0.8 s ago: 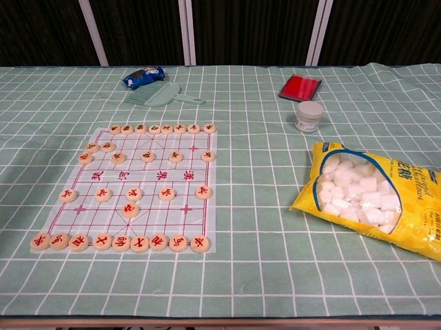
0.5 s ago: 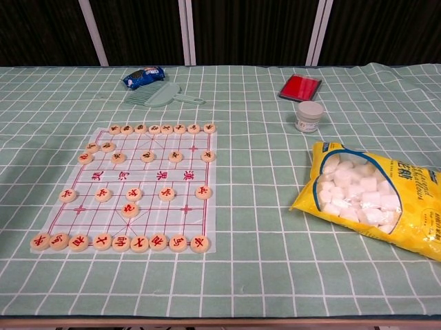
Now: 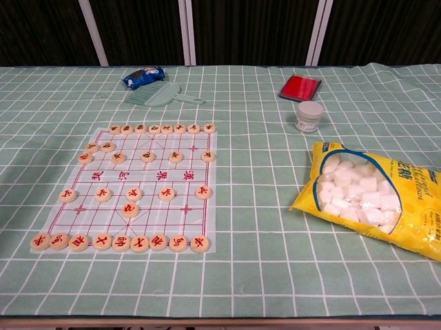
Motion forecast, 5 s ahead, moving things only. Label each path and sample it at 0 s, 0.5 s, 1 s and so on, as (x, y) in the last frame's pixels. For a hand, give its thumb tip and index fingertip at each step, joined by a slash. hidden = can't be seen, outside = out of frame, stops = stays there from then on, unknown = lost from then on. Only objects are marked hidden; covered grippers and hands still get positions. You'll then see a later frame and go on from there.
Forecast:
red cannon xiangqi piece: (130, 210) (130, 210) (130, 210) (130, 210) (130, 210) (130, 210) (130, 210) (130, 210) (131, 208) (138, 199) (145, 174)
robot hand: outside outside outside (62, 190)/(92, 154) (101, 206)/(122, 181) (119, 215)/(136, 196) (124, 219)/(139, 201) (126, 218)/(140, 202) (129, 216)/(141, 203) (136, 208)/(147, 196) (144, 182)/(154, 170)

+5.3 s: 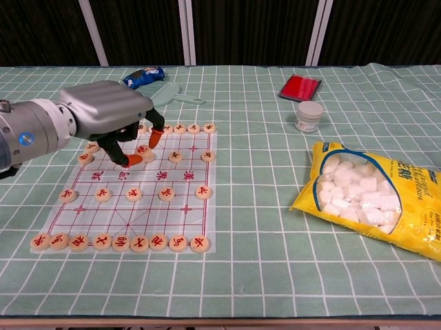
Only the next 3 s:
robot hand: (143, 159)/(152, 147) (141, 149)/(149, 140) (147, 152)/(155, 143) (148, 156)/(156, 146) (145, 156)/(157, 141) (131, 148)/(154, 112) (114, 135)/(142, 79)

